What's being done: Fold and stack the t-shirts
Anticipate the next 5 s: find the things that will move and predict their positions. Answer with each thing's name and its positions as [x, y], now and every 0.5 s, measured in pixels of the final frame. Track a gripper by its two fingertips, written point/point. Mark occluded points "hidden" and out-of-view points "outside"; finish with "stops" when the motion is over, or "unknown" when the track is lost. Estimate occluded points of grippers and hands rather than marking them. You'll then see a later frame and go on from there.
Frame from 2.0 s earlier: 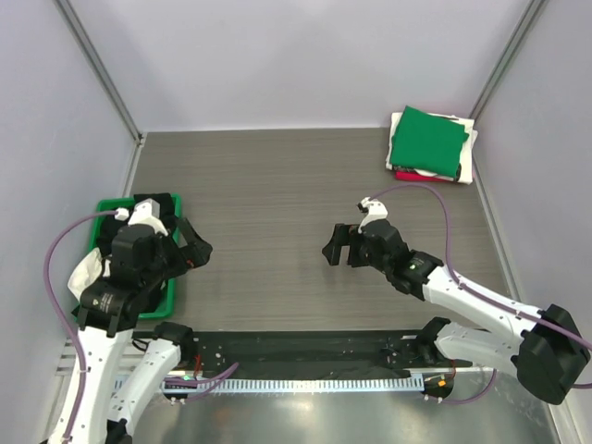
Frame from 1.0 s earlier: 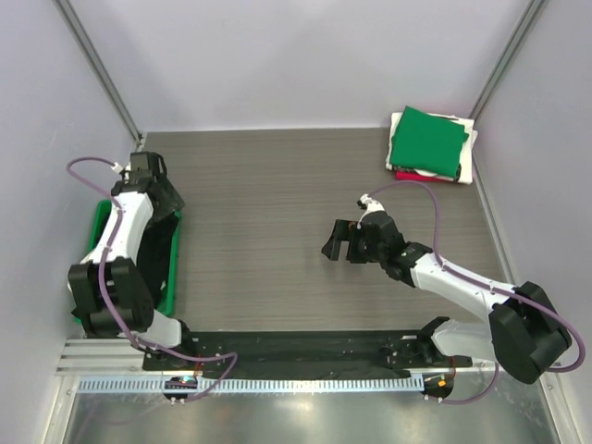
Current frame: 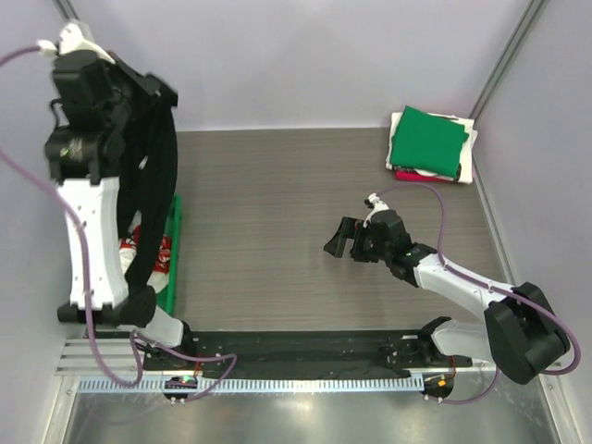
black t-shirt: [146, 174] [222, 205] [274, 227] [274, 227] [274, 227] [273, 224] [308, 157] [314, 221] [302, 225] [282, 229] [280, 228]
robot's left gripper: [153, 83]/[153, 82] [192, 155]/[197, 150] [187, 247]/[211, 228] [199, 240]/[220, 221] [218, 233]/[232, 222] [224, 221]/[225, 221] [172, 158]/[172, 158] [198, 238]/[198, 238] [199, 216]/[199, 216] [212, 231]/[213, 230] [206, 217]/[207, 217]
robot's right gripper: [326, 247]/[350, 251] [342, 240]/[363, 244] [336, 251]/[359, 259] [329, 231]/[354, 242] [321, 217]/[339, 226] [328, 210]/[328, 210] [380, 102]/[381, 102] [385, 193]/[385, 193] [340, 102]/[362, 107] [312, 226]/[339, 223] [311, 271]/[337, 272]

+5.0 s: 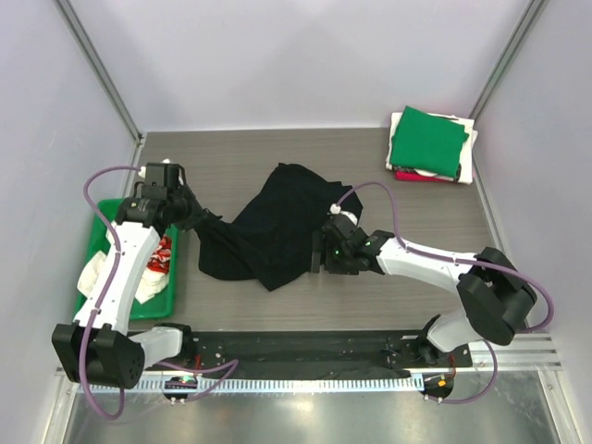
black t-shirt: [279, 228] [279, 226] [280, 225] [290, 238] [298, 252] [297, 251] [287, 244] [279, 238] stops
robot's left gripper: [206, 217]/[207, 217] [206, 219]/[206, 219] [186, 189]/[187, 188] [216, 238]/[217, 238] [223, 251]/[224, 250] [220, 260]/[221, 260] [211, 237]/[211, 237] [219, 194]/[224, 192] [207, 230]/[228, 223] [203, 226]/[224, 219] [203, 225]/[224, 219]
robot's right gripper: [310, 268]/[336, 270] [318, 258]/[329, 260] [341, 224]/[341, 224] [359, 203]/[384, 209] [345, 269]/[368, 273] [348, 273]/[365, 276] [357, 265]/[358, 265] [354, 188]/[374, 197] [354, 227]/[370, 233] [344, 248]/[358, 255] [349, 250]/[351, 251]

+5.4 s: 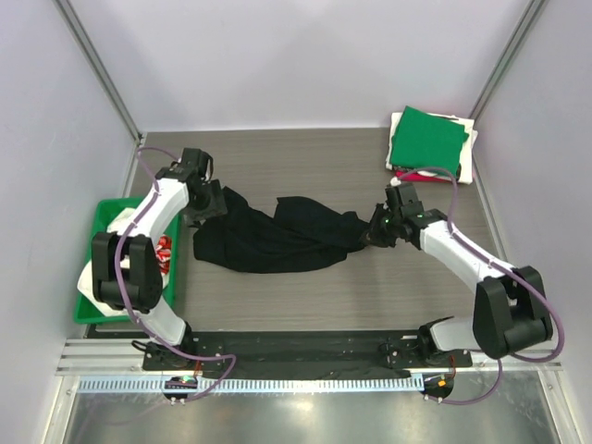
black t-shirt: [278, 237] [319, 237] [326, 238] [329, 224] [326, 195] [303, 204] [319, 255] [310, 281] [312, 278] [310, 272] [298, 250]
robot's left gripper: [203, 226]/[223, 219] [192, 222]/[215, 211] [231, 233]/[251, 224] [261, 234]/[261, 234] [230, 156]/[230, 156] [168, 164]/[168, 164] [159, 123]/[163, 124] [211, 160]/[237, 154] [217, 237]/[241, 226] [225, 216]/[246, 207] [223, 170]/[245, 162]
robot's right gripper: [361, 240]/[362, 241] [432, 214]/[434, 215] [416, 232]/[417, 233] [410, 235]/[411, 236] [426, 172]/[427, 173] [469, 160]/[471, 160] [504, 126]/[506, 127] [424, 168]/[447, 186] [384, 209]/[405, 222] [358, 227]/[379, 238] [357, 221]/[379, 230]

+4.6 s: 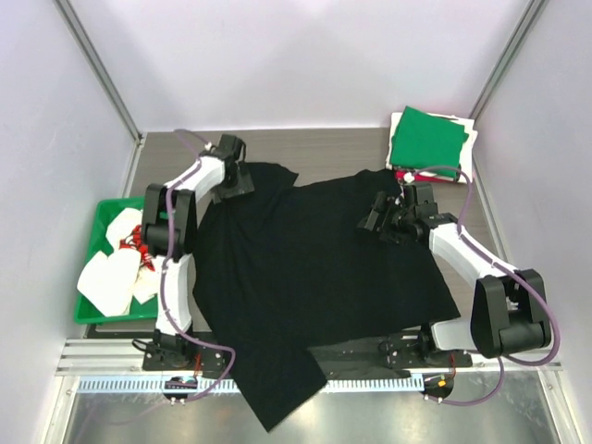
black t-shirt: [310, 270] [294, 242] [294, 242] [294, 242] [294, 242] [294, 242] [295, 238] [296, 233] [294, 232] stops
robot's left gripper: [225, 203]/[247, 196] [215, 177]/[238, 167] [210, 234]/[241, 224] [226, 332]/[257, 329] [226, 368]/[252, 362] [235, 359]/[236, 359] [251, 322]/[251, 322] [240, 287]/[240, 287] [224, 282]/[224, 282] [222, 268]/[222, 268] [218, 261]/[218, 261]
robot's right gripper: [358, 226]/[380, 237] [357, 216]/[379, 226] [365, 222]/[389, 233] [364, 256]/[388, 269] [366, 256]/[391, 269] [370, 257]/[395, 270] [372, 256]/[396, 270] [382, 258]/[406, 274] [372, 258]/[394, 273] [368, 223]/[392, 235] [400, 268]/[417, 284]

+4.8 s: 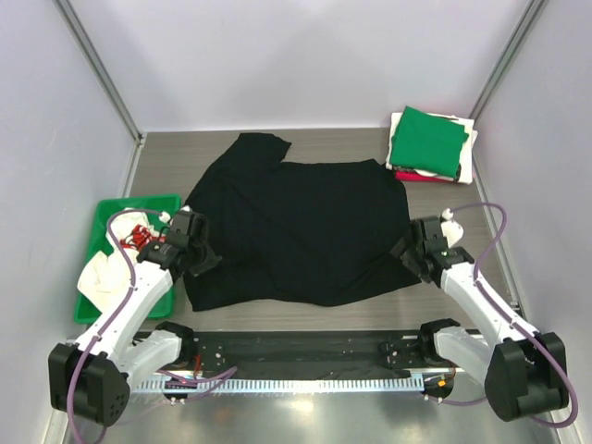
black t-shirt: [294, 228] [294, 228] [294, 228] [296, 226] [296, 218] [294, 215] [295, 209] [295, 209] [301, 211] [306, 213] [311, 221]
robot's left gripper: [217, 262]/[217, 262] [219, 259]/[219, 259] [219, 259]/[219, 259] [211, 262]/[211, 262] [211, 238]/[211, 238] [223, 199]/[223, 199] [219, 179]/[239, 174] [196, 237]/[221, 224] [193, 270]/[213, 253] [195, 275]/[209, 261] [204, 258]/[204, 258]
robot's right gripper: [397, 253]/[417, 269] [402, 270]/[415, 284] [408, 275]/[408, 276] [418, 268]/[418, 268] [414, 266]/[414, 266] [413, 244]/[413, 245] [398, 217]/[416, 234] [399, 251]/[413, 267] [417, 256]/[418, 257] [422, 258]/[422, 258] [433, 270]/[433, 271]

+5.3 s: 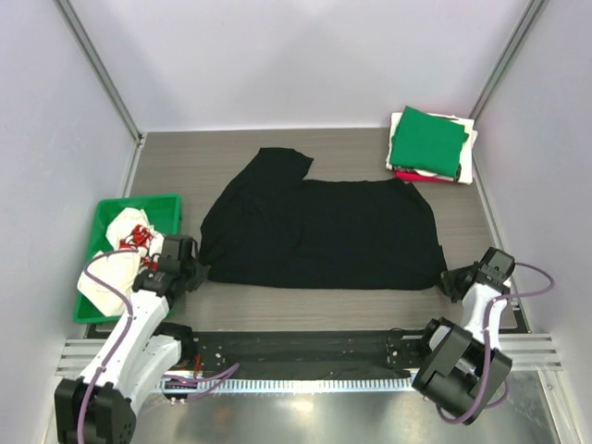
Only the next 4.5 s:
black t-shirt: [314, 228] [311, 239] [309, 244] stops
robot's left gripper: [205, 272]/[205, 272] [206, 290]/[206, 290] [187, 254]/[204, 237] [227, 147]/[238, 139] [246, 162]/[253, 157] [254, 168]/[254, 168] [244, 156]/[244, 156] [242, 178]/[242, 178] [240, 172]/[240, 172] [240, 172]/[240, 172]
robot's right gripper: [437, 280]/[437, 280] [436, 281]/[436, 282] [419, 244]/[433, 273] [403, 235]/[427, 256] [402, 239]/[427, 259] [402, 239]/[427, 260] [399, 216]/[425, 235] [400, 187]/[419, 197] [411, 189]/[424, 196] [410, 182]/[421, 188]

